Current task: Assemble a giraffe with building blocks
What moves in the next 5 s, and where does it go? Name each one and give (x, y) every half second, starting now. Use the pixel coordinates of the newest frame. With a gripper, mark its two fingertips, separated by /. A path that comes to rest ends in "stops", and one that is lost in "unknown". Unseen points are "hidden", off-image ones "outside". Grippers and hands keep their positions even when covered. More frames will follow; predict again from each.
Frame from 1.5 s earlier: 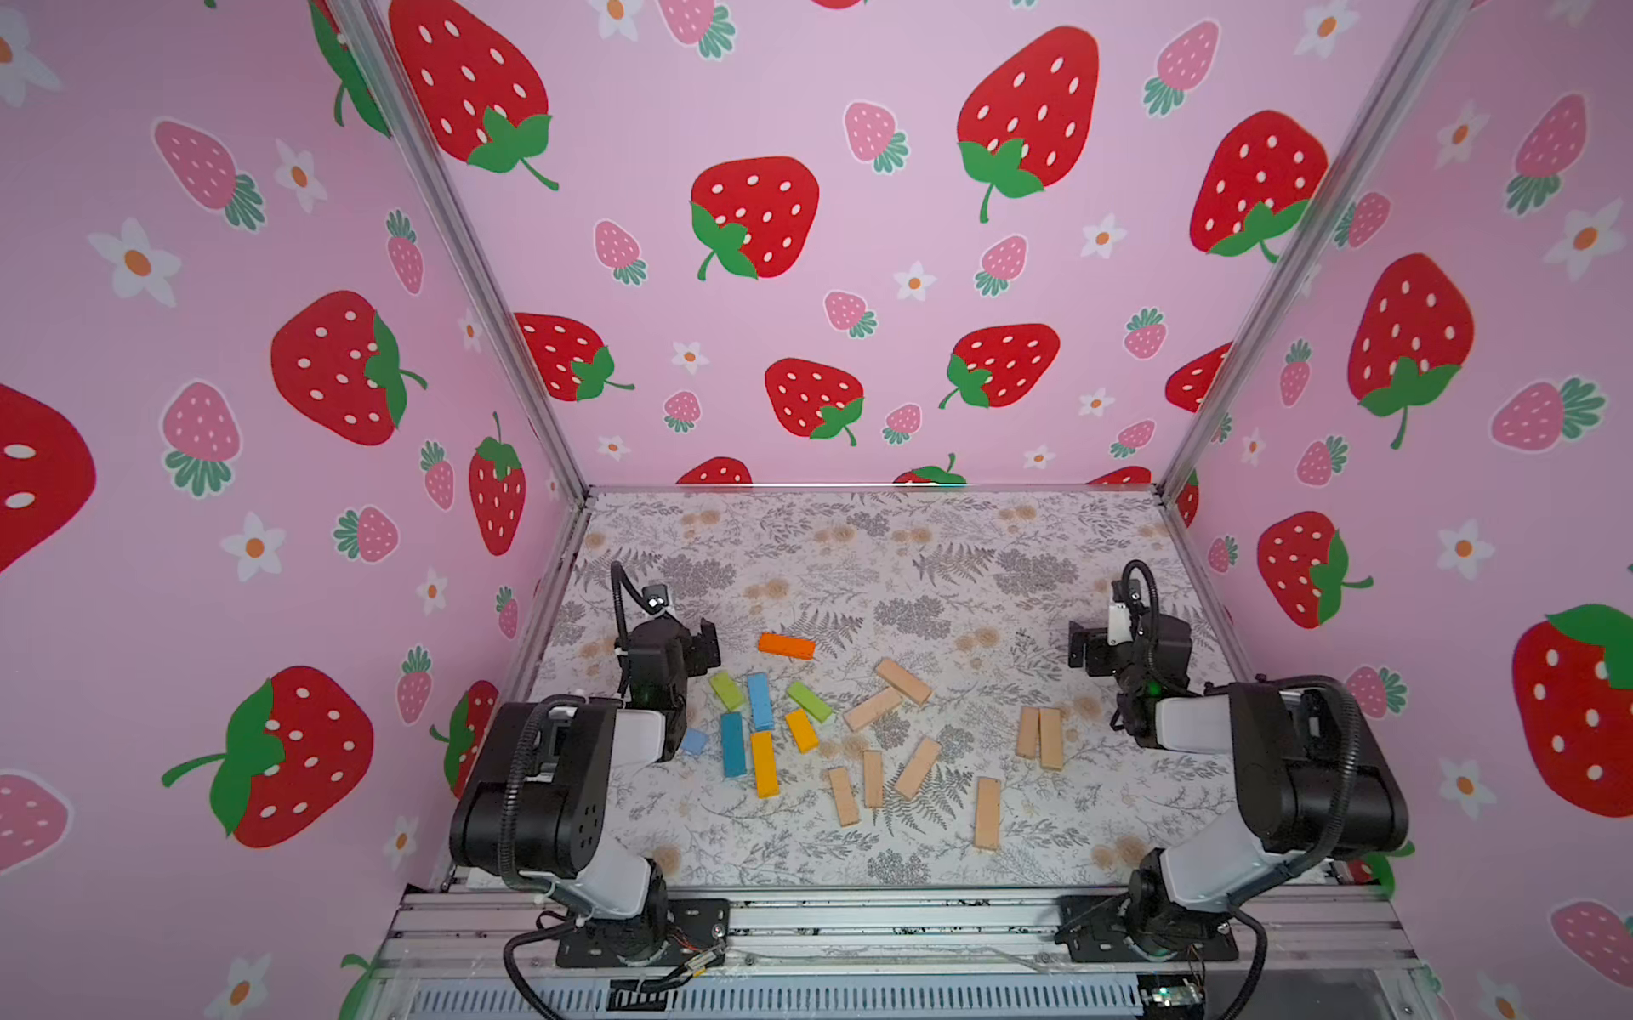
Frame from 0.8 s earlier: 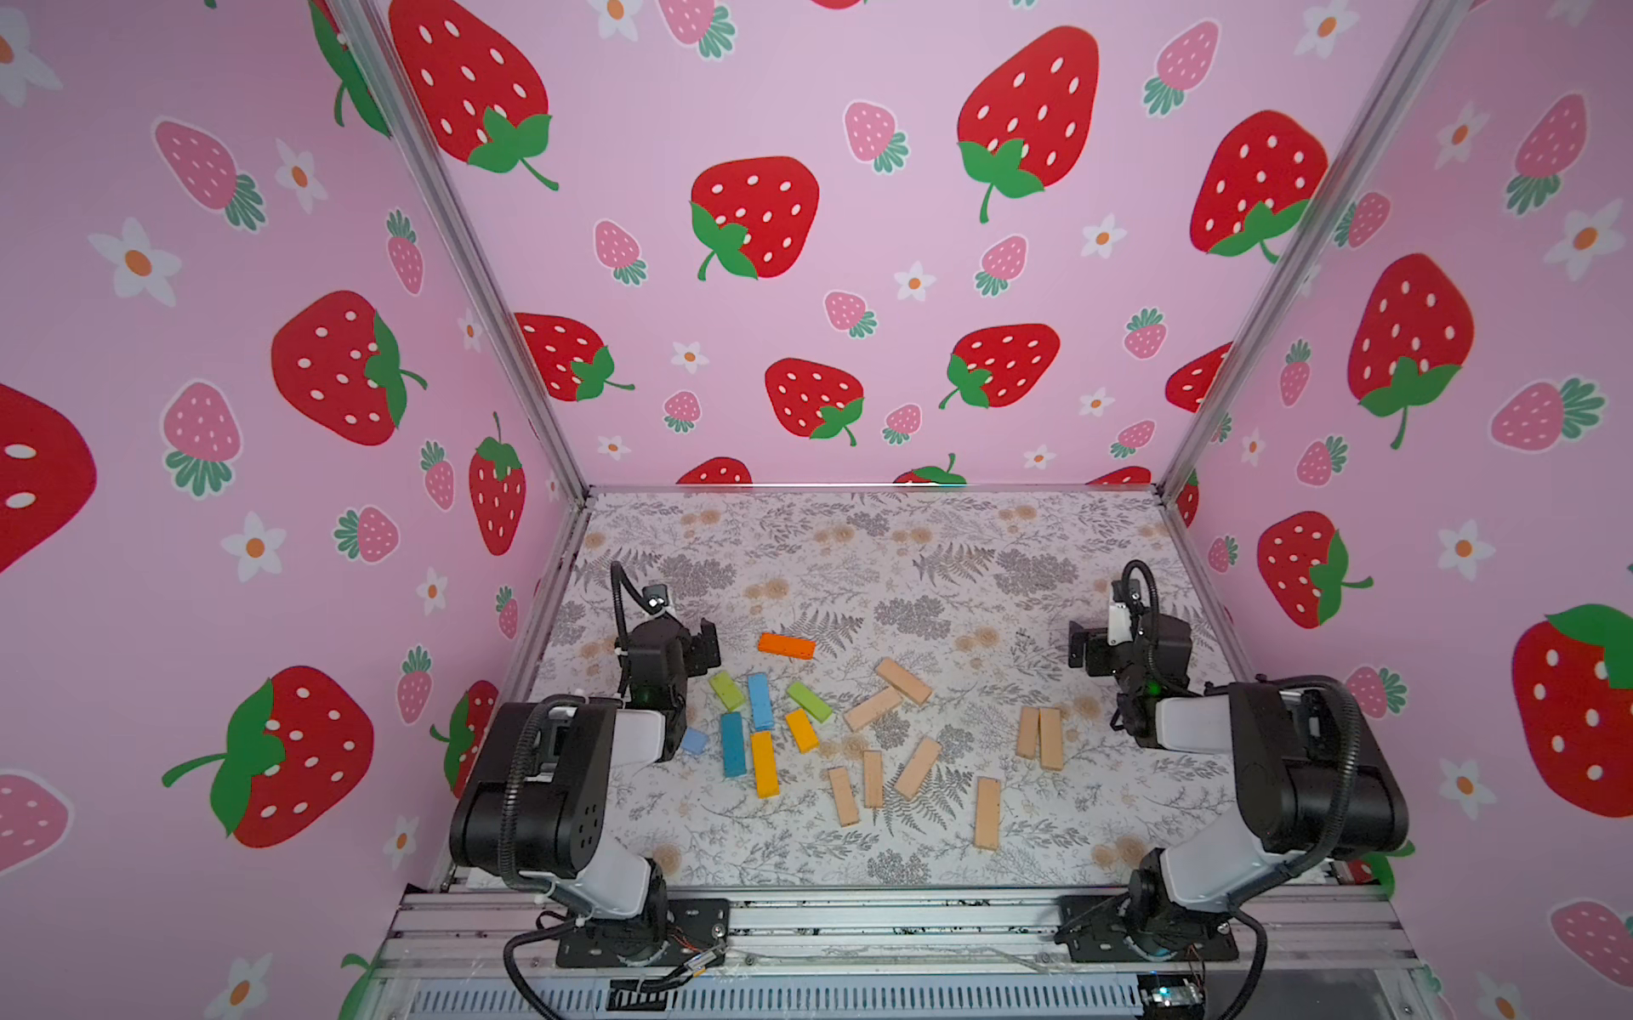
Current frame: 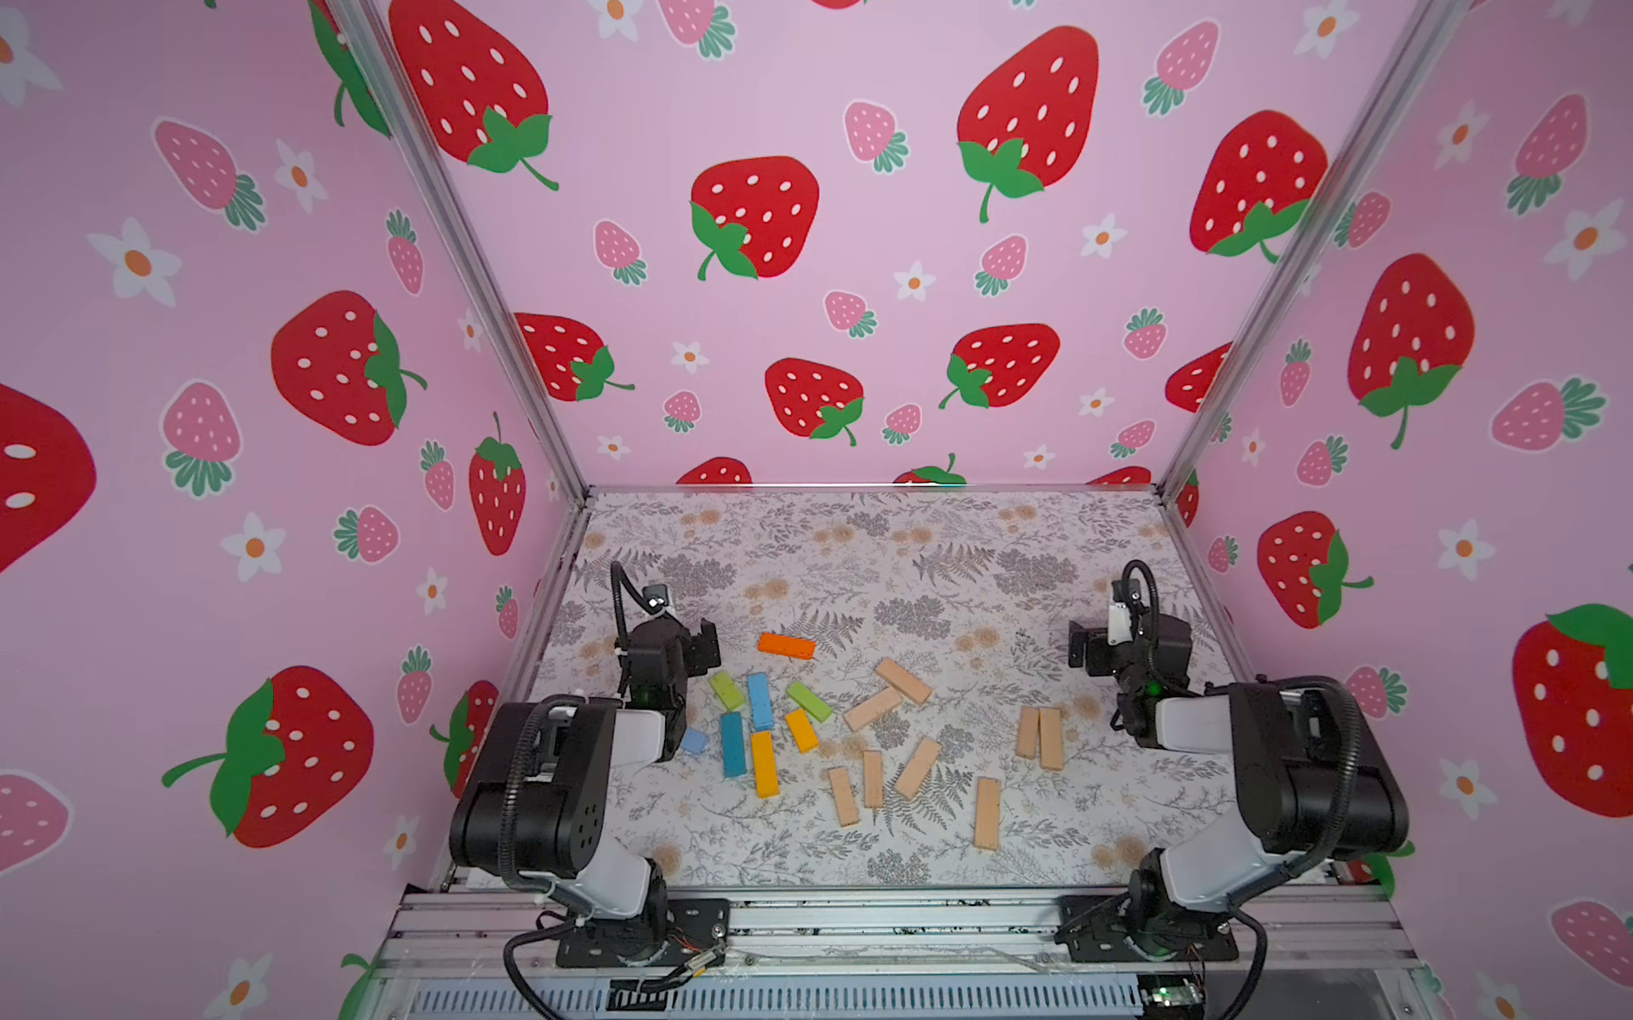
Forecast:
plain wooden block: (1028, 732) (1028, 732) (1028, 732) (1028, 732) (1028, 732) hidden hidden (1028, 732) (1023, 729) (974, 638) hidden
robot's left gripper: (642, 631)/(702, 623) (635, 539)/(691, 523) (670, 648)/(737, 639) (703, 697)/(764, 683) (711, 721)/(771, 706) (721, 729)/(780, 714) (725, 731)/(781, 717) (733, 735)/(788, 723) (749, 732)/(803, 723) (753, 716)/(807, 708) (749, 712)/(803, 705)
robot's right gripper: (1072, 624)/(1132, 620) (1122, 535)/(1191, 555) (993, 635)/(1062, 656) (934, 695)/(1004, 703) (939, 738)/(1001, 743) (986, 733)/(1036, 746) (1002, 732)/(1044, 744) (1008, 734)/(1042, 745) (1016, 731)/(1033, 736) (951, 614)/(964, 623) (939, 597)/(947, 609)

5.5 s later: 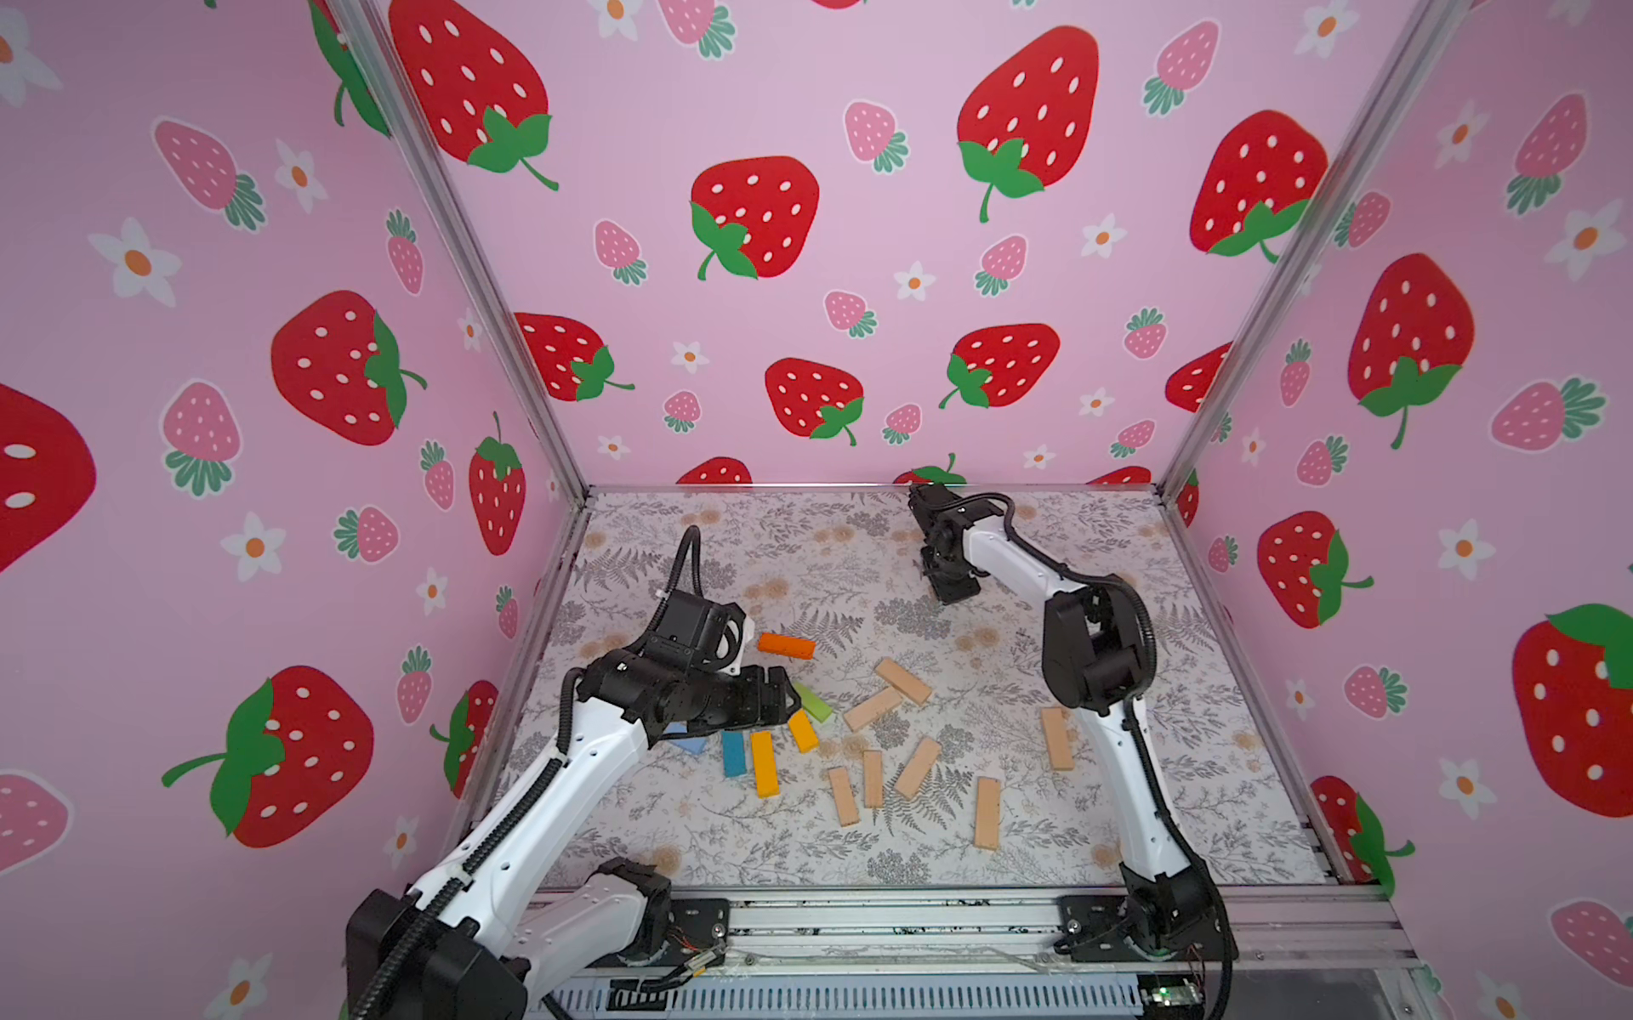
plain wooden block: (901, 678) (901, 678) (901, 678) (901, 678) (901, 678) (901, 678) hidden (995, 655) (999, 637) (993, 615) (988, 615)
robot's left gripper: (745, 712)/(799, 703) (746, 712)/(800, 703) (744, 712)/(801, 702) (752, 720)/(809, 709) (781, 743)/(835, 730) (779, 748)/(833, 733) (779, 748)/(833, 733) (802, 741)/(857, 731) (844, 692)/(897, 687) (845, 681)/(897, 674) (841, 676)/(892, 668)
robot's right gripper: (942, 583)/(947, 595) (932, 580)/(939, 601) (927, 564)/(947, 605) (920, 579)/(975, 586) (904, 686)/(943, 662) (901, 691)/(931, 670) (905, 693)/(924, 681) (969, 673)/(986, 670) (994, 642)/(1011, 642) (983, 623)/(1001, 622) (974, 624)/(1004, 623)

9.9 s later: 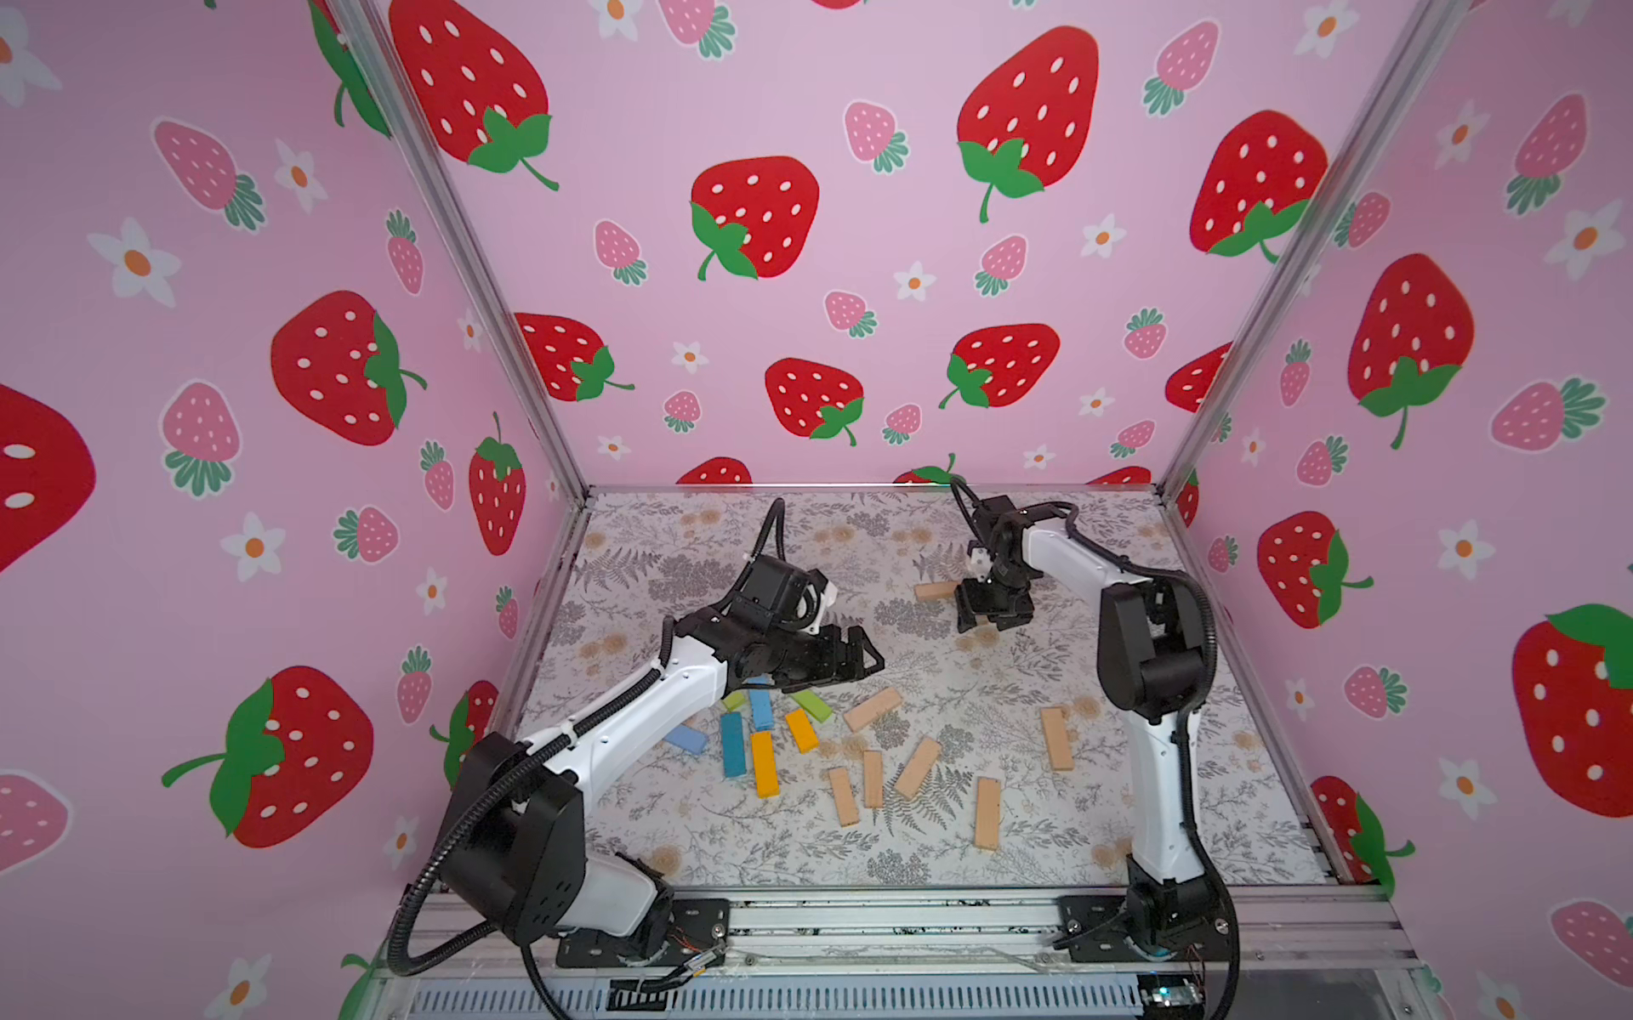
plain wooden block: (1056, 737) (1056, 737) (1056, 737) (1050, 725) (1025, 682) (999, 657) stops
robot's left gripper: (833, 674)/(883, 664) (836, 687)/(886, 680) (850, 704)/(903, 700) (848, 704)/(901, 700) (847, 703)/(900, 699) stops
robot's right gripper: (959, 629)/(996, 628) (1014, 686)/(1068, 687) (1027, 740)/(1079, 744) (1044, 744)/(1062, 745) (1010, 661)/(1026, 661) (985, 659)/(1004, 657) stops

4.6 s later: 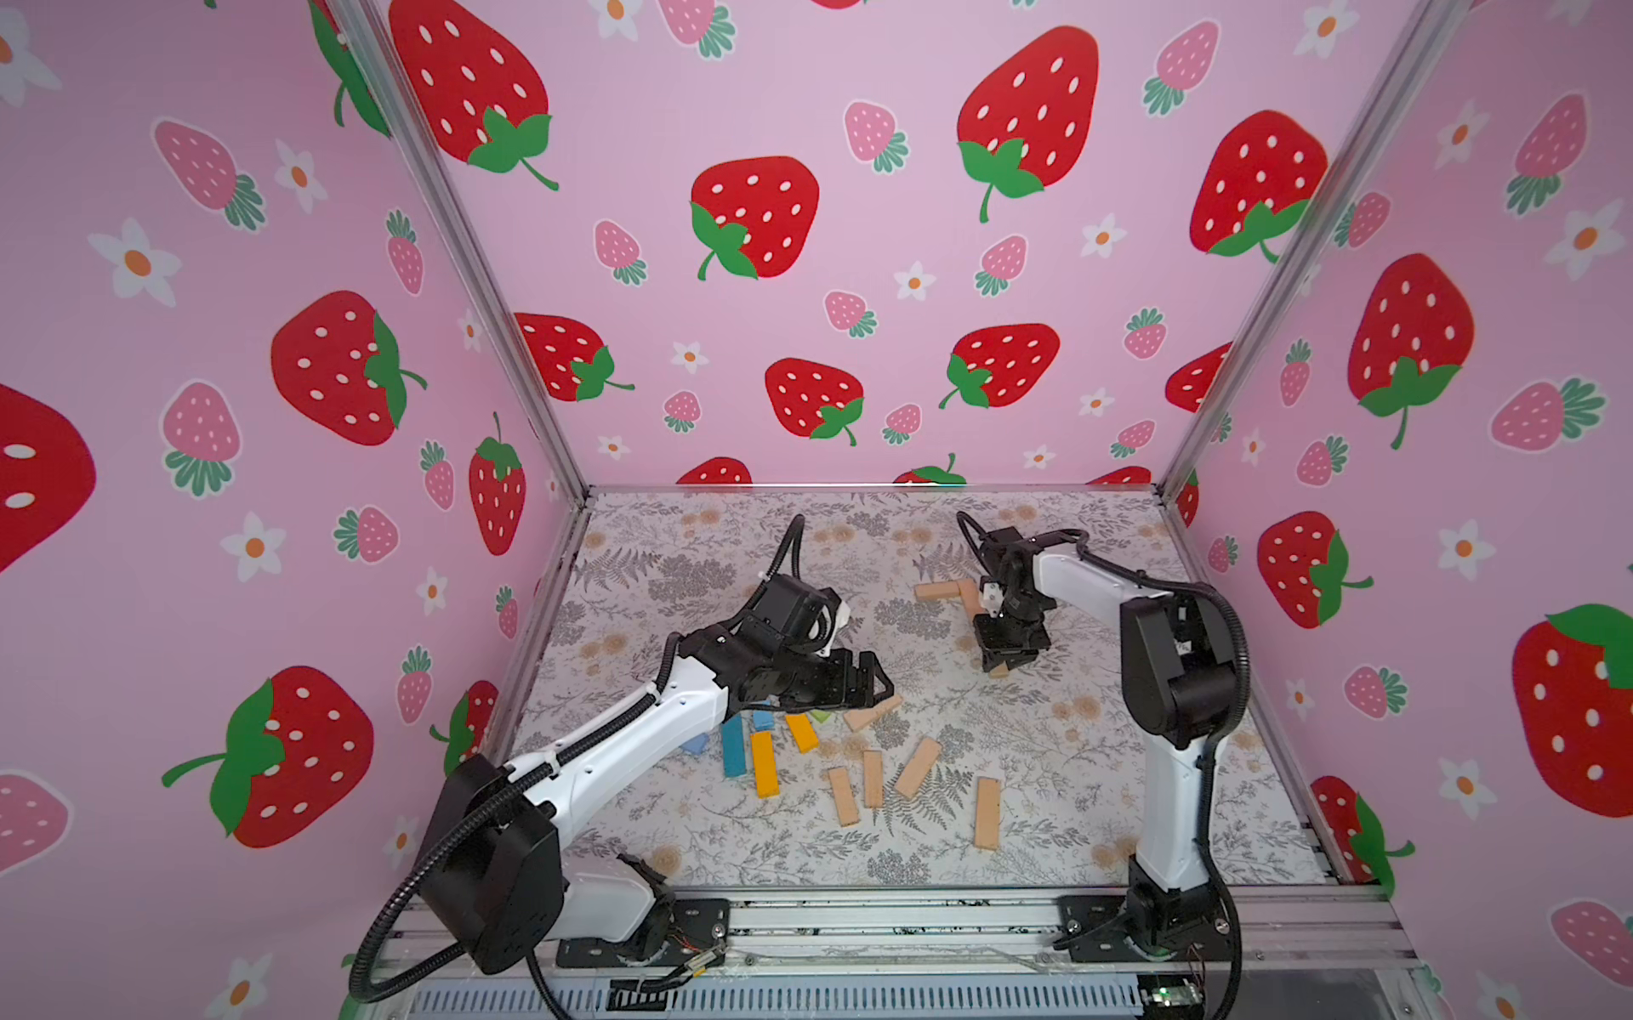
plain wooden block: (916, 765) (916, 765) (916, 765) (916, 765) (916, 765) (916, 765) (916, 766) (923, 766) (968, 742) (1029, 722) (1018, 722)
robot's left gripper: (839, 695)/(892, 691) (838, 695)/(891, 690) (838, 694)/(890, 689) (837, 693)/(889, 687) (817, 712)/(871, 707) (796, 732)/(851, 728) (791, 739)/(846, 735) (790, 739)/(845, 734) (793, 739)/(848, 734) (836, 740)/(891, 737) (857, 733)/(912, 730)
robot's right gripper: (986, 669)/(1003, 668) (984, 666)/(1001, 665) (982, 665)/(1002, 663) (975, 664)/(1009, 661) (979, 671)/(1023, 672) (930, 736)/(975, 744) (905, 743)/(947, 758) (907, 758)/(932, 768) (965, 700)/(985, 704) (1012, 725)/(1032, 723) (1004, 721)/(1022, 718)

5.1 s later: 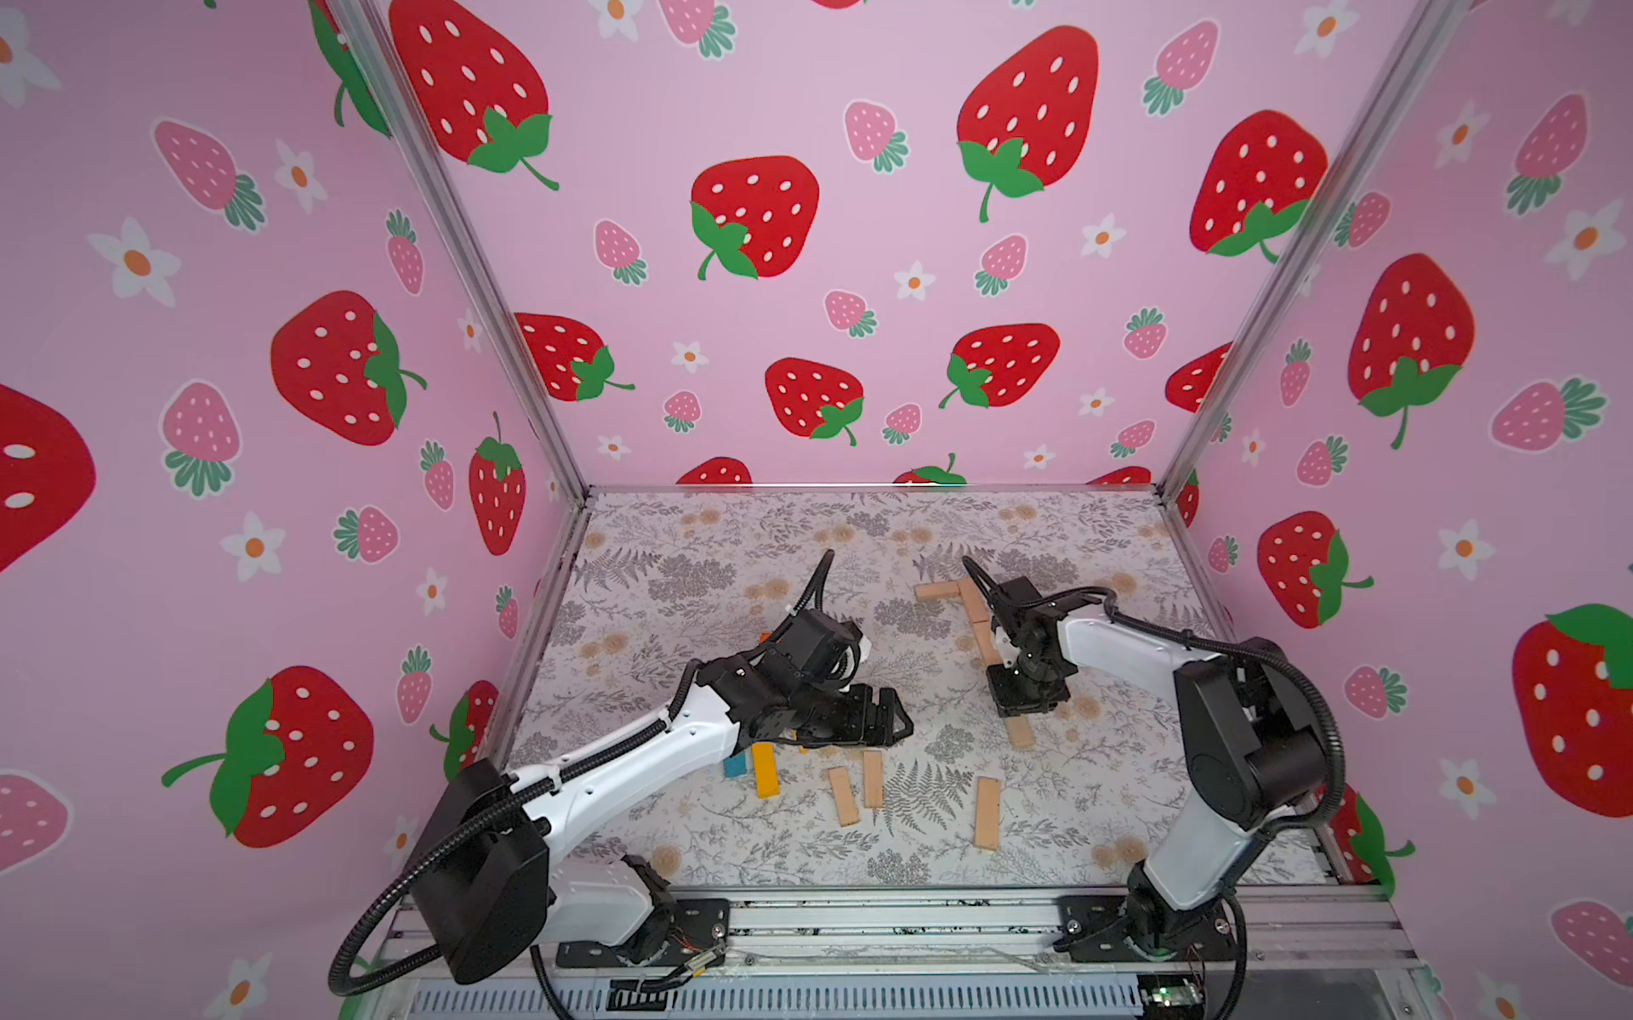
robot's left gripper: (857, 732)/(912, 730) (854, 730)/(909, 728) (855, 726)/(910, 725) (855, 726)/(910, 725) (854, 725)/(909, 724) (853, 724)/(908, 722) (852, 723)/(908, 721) (850, 723)/(906, 721) (838, 722)/(894, 721) (812, 744)/(869, 741) (800, 763)/(857, 758)
robot's right gripper: (1001, 713)/(1019, 710) (992, 710)/(1026, 706) (1002, 719)/(1026, 716) (1002, 715)/(1020, 712) (998, 709)/(1016, 706) (997, 706)/(1016, 704) (991, 706)/(1024, 702) (988, 673)/(1037, 669) (1020, 641)/(1076, 640) (1025, 688)/(1082, 695) (975, 775)/(1027, 787)

